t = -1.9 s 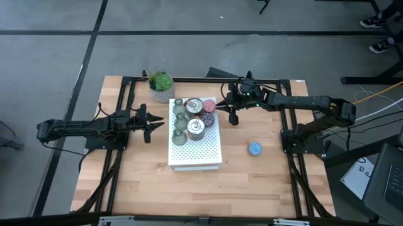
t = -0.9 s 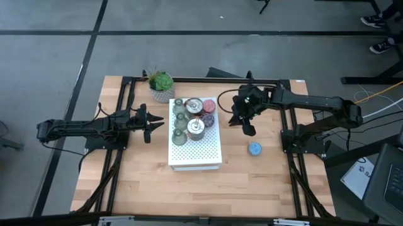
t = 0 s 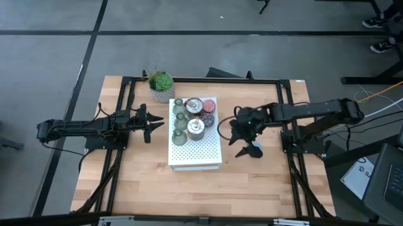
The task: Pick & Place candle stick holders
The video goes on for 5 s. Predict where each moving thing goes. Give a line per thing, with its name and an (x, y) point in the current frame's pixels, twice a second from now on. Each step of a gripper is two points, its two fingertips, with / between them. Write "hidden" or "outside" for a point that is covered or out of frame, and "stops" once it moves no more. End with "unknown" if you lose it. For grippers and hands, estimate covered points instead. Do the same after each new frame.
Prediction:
right gripper: (229, 145)/(235, 157) (244, 155)/(249, 167) (249, 150)/(254, 162) (252, 146)/(258, 159) (245, 148)/(250, 161) (242, 149)/(247, 162) (246, 146)/(251, 159) (253, 142)/(257, 156) (252, 142)/(256, 155) stops

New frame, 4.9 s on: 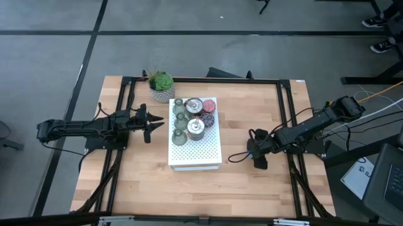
blue candle: hidden (250, 154) (242, 148) (230, 139) (219, 137) (214, 139) (212, 139) stops
right gripper: (251, 143)/(254, 154) (247, 149)/(251, 160) (240, 143)/(242, 154) (229, 132)/(228, 146) (217, 129)/(217, 144) (211, 131)/(212, 147) (210, 131)/(212, 148) (215, 131)/(216, 149) (227, 134)/(227, 153) (242, 134)/(244, 151) (247, 136)/(251, 153)

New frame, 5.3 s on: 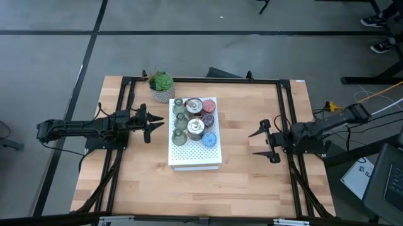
right gripper: (248, 137)/(253, 154) (247, 127)/(249, 144) stops

